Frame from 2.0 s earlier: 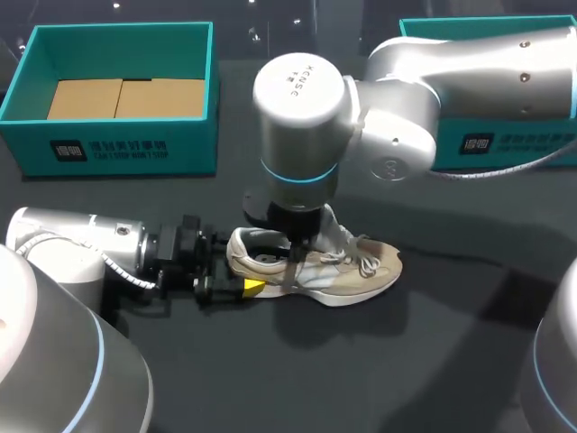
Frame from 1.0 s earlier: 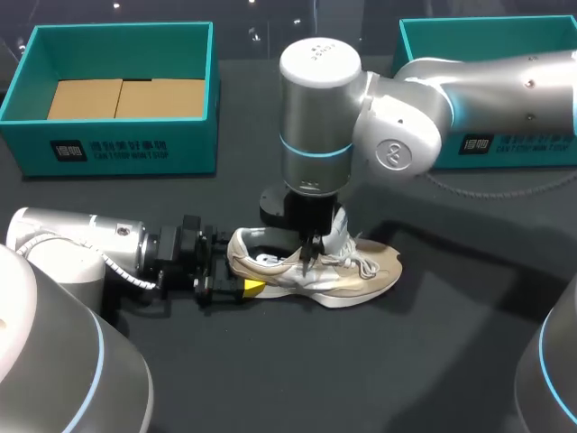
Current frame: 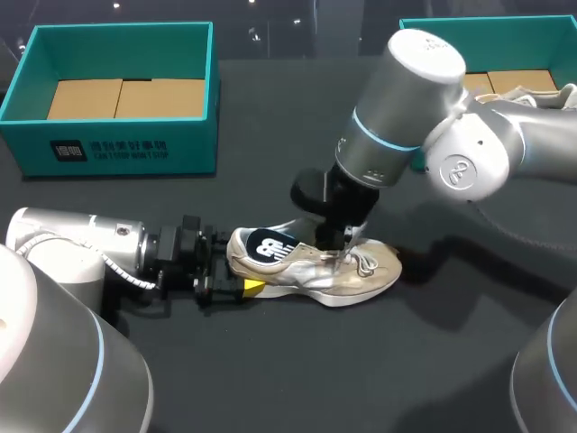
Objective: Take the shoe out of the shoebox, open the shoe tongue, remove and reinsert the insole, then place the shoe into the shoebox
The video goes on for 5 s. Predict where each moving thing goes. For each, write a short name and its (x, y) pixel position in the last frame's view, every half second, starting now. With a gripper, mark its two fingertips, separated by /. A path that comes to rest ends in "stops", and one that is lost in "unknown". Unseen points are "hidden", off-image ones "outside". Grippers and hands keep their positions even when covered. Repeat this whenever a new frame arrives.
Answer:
black and blue insole: (315, 262) (308, 259) (300, 256) (290, 253) (288, 253) (288, 253) (288, 252) (283, 250) (272, 238) (253, 206) (263, 193)
robot's right gripper: (314, 260)/(315, 258) (313, 251)/(313, 250) (289, 249)/(288, 248) (279, 249)/(277, 238) (277, 240)/(276, 227) (269, 240)/(269, 228) (262, 252)/(262, 243) (252, 246)/(252, 245) (248, 243)/(247, 241) (233, 200)/(232, 198) (235, 184)/(234, 183)

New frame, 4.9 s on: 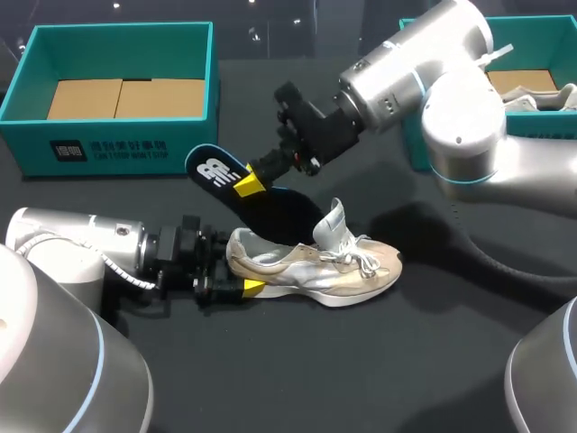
black and blue insole: (260, 200) (276, 165) (295, 170) (317, 181) (341, 195) (364, 208) (376, 218) (380, 223) (382, 224) stops
robot's left gripper: (263, 250)/(263, 285) (263, 250)/(263, 285) (263, 250)/(263, 285) (263, 250)/(263, 285) (263, 250)/(263, 285) (263, 250)/(263, 285) (263, 250)/(263, 285) (262, 247)/(262, 284) (251, 244)/(249, 283) (236, 246)/(227, 283) (235, 248)/(226, 284)
robot's right gripper: (236, 194)/(236, 193) (254, 154)/(253, 153) (275, 167)/(274, 166) (310, 166)/(310, 164) (329, 170)/(328, 169) (355, 186)/(355, 185) (369, 194)/(369, 193) (373, 200)/(373, 198) (374, 201)/(374, 199) stops

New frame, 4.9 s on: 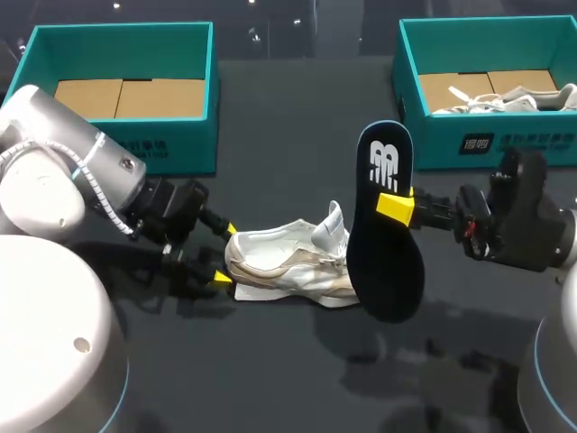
beige and white sneaker: (312, 265) (312, 265) (312, 265) (312, 265) (312, 265) (312, 265) (312, 265) (311, 264) (307, 259) (303, 253) (299, 254)
robot's left gripper: (237, 247)/(228, 283) (231, 238)/(225, 274) (232, 236)/(226, 274) (243, 231)/(239, 269) (254, 218)/(249, 256) (280, 207)/(278, 245) (294, 225)/(294, 256) (299, 243)/(298, 252) (305, 245)/(304, 245) (301, 237)/(301, 238) (300, 227)/(299, 228)

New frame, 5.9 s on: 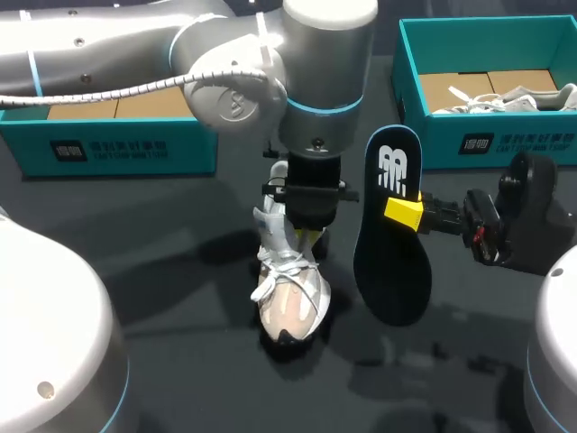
beige and white sneaker: (291, 256) (300, 267) (304, 272) stops
black and blue insole: (393, 231) (393, 231) (393, 231) (393, 231) (393, 231) (393, 231) (393, 231) (393, 231) (393, 231) (393, 231) (393, 211)
robot's left gripper: (305, 239)/(304, 239) (311, 250)/(310, 249) (316, 257)/(315, 257) (325, 262)/(324, 261) (355, 244)/(319, 242) (348, 213)/(296, 215) (345, 178)/(296, 189) (338, 162)/(295, 182) (353, 138)/(320, 166) (363, 114)/(337, 151) (344, 97)/(325, 138)
robot's right gripper: (385, 207)/(385, 206) (386, 207)/(386, 206) (386, 207)/(386, 206) (385, 207)/(385, 206) (385, 207)/(385, 206) (385, 207)/(385, 206) (385, 207)/(385, 206) (385, 207)/(385, 206) (385, 207)/(385, 206) (385, 207)/(385, 206) (395, 192)/(395, 191)

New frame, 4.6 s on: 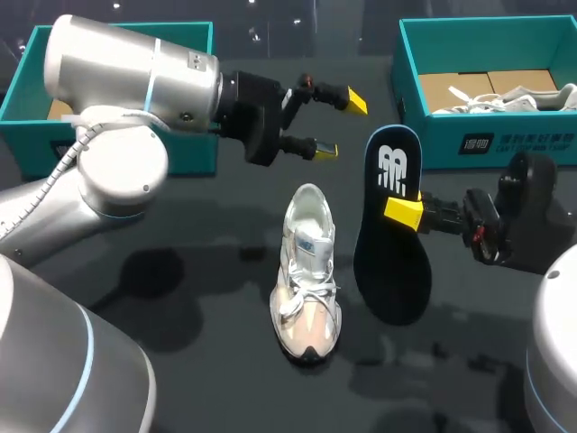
black and blue insole: (393, 231) (393, 206) (393, 181) (389, 161) (380, 148) (372, 137) (363, 135) (354, 133) (347, 130) stops
robot's left gripper: (363, 113)/(337, 150) (338, 94)/(320, 136) (312, 95)/(301, 137) (313, 95)/(300, 138) (312, 98)/(299, 141) (330, 102)/(314, 143) (333, 103)/(323, 143) (337, 109)/(332, 134) (339, 114)/(336, 131) (343, 120)/(341, 131) (344, 127)/(344, 129)
robot's right gripper: (385, 207)/(385, 206) (398, 179)/(398, 179) (384, 139)/(384, 139) (388, 113)/(388, 114) (375, 103)/(375, 104) (358, 98)/(358, 100) (346, 99)/(346, 101) (340, 97)/(340, 99) (336, 103)/(336, 106) stops

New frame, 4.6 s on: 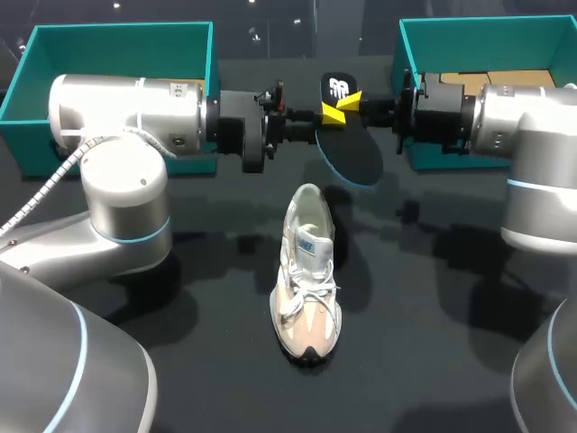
black and blue insole: (347, 131) (346, 130) (321, 139) (306, 138) (301, 130) (297, 118) (294, 100) (279, 105) (287, 130) (292, 144) (303, 156)
robot's left gripper: (344, 122)/(341, 130) (343, 125)/(342, 128) (316, 135)/(315, 138) (294, 141)/(295, 144) (294, 142)/(294, 145) (297, 131)/(298, 134) (291, 115)/(292, 117) (280, 109)/(281, 109) (286, 121)/(287, 120) (291, 132)/(292, 131) (301, 140)/(301, 138)
robot's right gripper: (337, 106)/(337, 109) (337, 101)/(336, 111) (363, 95)/(357, 134) (380, 96)/(373, 136) stops

